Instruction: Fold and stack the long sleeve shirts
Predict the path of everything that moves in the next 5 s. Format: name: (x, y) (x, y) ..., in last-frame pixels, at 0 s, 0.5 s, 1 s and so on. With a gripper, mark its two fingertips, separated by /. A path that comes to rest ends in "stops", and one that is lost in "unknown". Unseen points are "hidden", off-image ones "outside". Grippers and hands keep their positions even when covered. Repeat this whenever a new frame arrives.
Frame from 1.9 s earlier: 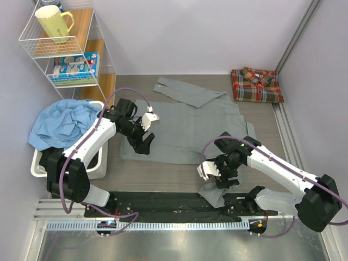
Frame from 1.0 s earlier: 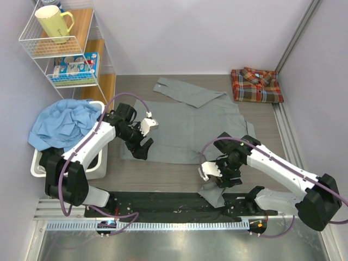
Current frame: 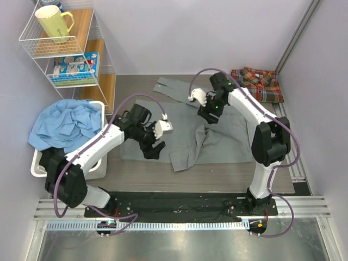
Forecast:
robot's left gripper: (155, 144)/(159, 158) (177, 157)/(175, 171) (176, 163)/(176, 166) (183, 106)/(183, 106) (185, 111)/(185, 111) (176, 117)/(176, 117) (179, 105)/(179, 104) (178, 112)/(179, 112) (154, 102)/(163, 95) (159, 93)/(166, 111) (167, 112)/(176, 128)
robot's right gripper: (209, 123)/(212, 112) (221, 129)/(228, 123) (226, 133)/(234, 129) (224, 121)/(234, 114) (204, 118)/(213, 105) (203, 133)/(212, 115) (185, 142)/(192, 125) (187, 114)/(187, 114) (191, 110)/(191, 109) (189, 120)/(189, 120) (189, 119)/(189, 119)

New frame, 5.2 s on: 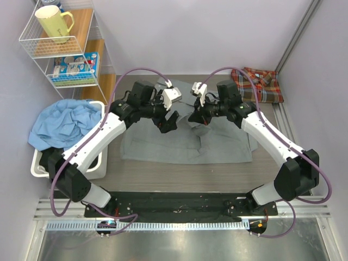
robot's left gripper: (169, 113)/(178, 128) (184, 119)/(184, 120) (190, 79)/(190, 79) (199, 75)/(199, 75) (194, 81)/(194, 81) (193, 80)/(193, 80) (176, 104)/(176, 104) (153, 129)/(153, 129) (150, 125)/(148, 133) (157, 112)/(158, 120) (149, 122)/(153, 128)
robot's right gripper: (189, 119)/(189, 119) (188, 117)/(188, 116) (206, 114)/(213, 109) (212, 130)/(213, 129) (206, 139)/(207, 138) (207, 138)/(208, 136) (215, 138)/(223, 129) (231, 147)/(239, 140) (229, 147)/(234, 143) (227, 139)/(231, 135) (215, 139)/(217, 137)

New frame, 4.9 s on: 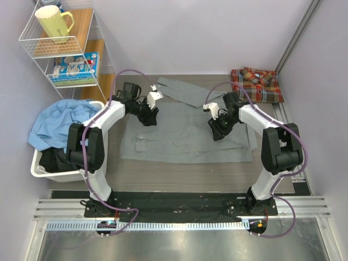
grey long sleeve shirt: (190, 127) (190, 127) (190, 127) (190, 127) (191, 127) (191, 127) (191, 127) (193, 130) (195, 145) stops
robot's left gripper: (154, 118)/(157, 124) (137, 129)/(142, 134) (134, 132)/(139, 136) (133, 133)/(138, 137) (130, 139)/(134, 142) (129, 138)/(134, 142) (130, 135)/(135, 139) (132, 144)/(136, 148) (127, 163)/(130, 168) (140, 136)/(144, 141) (139, 143)/(143, 147)
robot's right gripper: (215, 140)/(218, 136) (217, 133)/(217, 133) (213, 135)/(217, 131) (215, 136)/(215, 136) (218, 134)/(219, 133) (226, 128)/(228, 126) (230, 142)/(232, 139) (234, 148)/(237, 144) (236, 166)/(240, 162) (224, 135)/(227, 131) (223, 144)/(226, 140)

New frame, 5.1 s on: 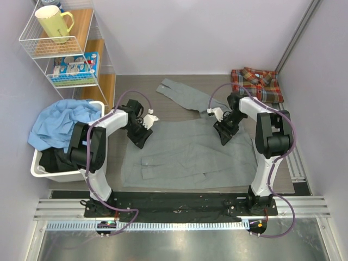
grey long sleeve shirt: (194, 147) (194, 147) (194, 147) (194, 147) (194, 147) (194, 147) (194, 146) (195, 145) (196, 148) (197, 153) (196, 155)
robot's left gripper: (139, 143)/(142, 148) (140, 119)/(146, 124) (139, 119)/(145, 124) (140, 120)/(145, 124) (138, 115)/(143, 120) (138, 119)/(141, 123) (139, 121)/(139, 122) (138, 119)/(138, 119) (134, 131)/(134, 131) (131, 139)/(131, 140) (133, 151)/(133, 154)
robot's right gripper: (223, 144)/(226, 140) (223, 111)/(229, 107) (222, 112)/(228, 107) (224, 109)/(228, 105) (225, 107)/(225, 107) (225, 105)/(225, 105) (226, 100)/(226, 100) (229, 99)/(229, 99) (233, 107)/(233, 107) (238, 118)/(238, 118) (239, 143)/(240, 141)

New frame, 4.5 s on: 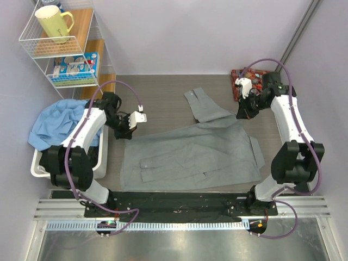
robot's left gripper: (131, 138)/(132, 139) (133, 150)/(133, 152) (135, 147)/(137, 152) (142, 141)/(144, 144) (145, 130)/(149, 135) (144, 91)/(155, 104) (141, 90)/(154, 101) (153, 90)/(163, 102) (179, 101)/(186, 116) (191, 110)/(193, 115) (198, 139)/(198, 139)
robot's right gripper: (237, 117)/(237, 117) (239, 141)/(239, 140) (233, 138)/(239, 135) (229, 138)/(234, 137) (221, 99)/(230, 95) (205, 104)/(216, 97) (208, 104)/(209, 104) (205, 94)/(205, 94) (203, 115)/(203, 115) (203, 116)/(203, 116) (214, 124)/(226, 108)

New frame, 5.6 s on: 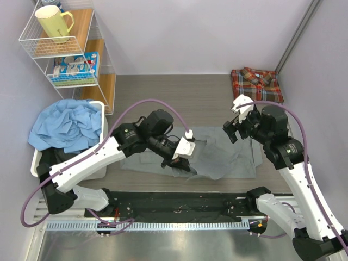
robot's left gripper: (191, 171)/(191, 171) (190, 157)/(190, 157) (200, 153)/(200, 154) (190, 143)/(190, 143) (160, 143)/(161, 143) (162, 137)/(162, 137) (160, 140)/(160, 140) (163, 140)/(163, 140) (162, 141)/(162, 141) (153, 141)/(153, 141) (139, 138)/(148, 150)
robot's right gripper: (223, 127)/(238, 114) (221, 135)/(227, 131) (215, 133)/(219, 130) (216, 145)/(221, 142) (223, 142)/(229, 138) (225, 142)/(230, 138) (224, 143)/(228, 139) (215, 149)/(219, 145) (216, 149)/(217, 148) (217, 144)/(217, 143) (220, 143)/(226, 136)

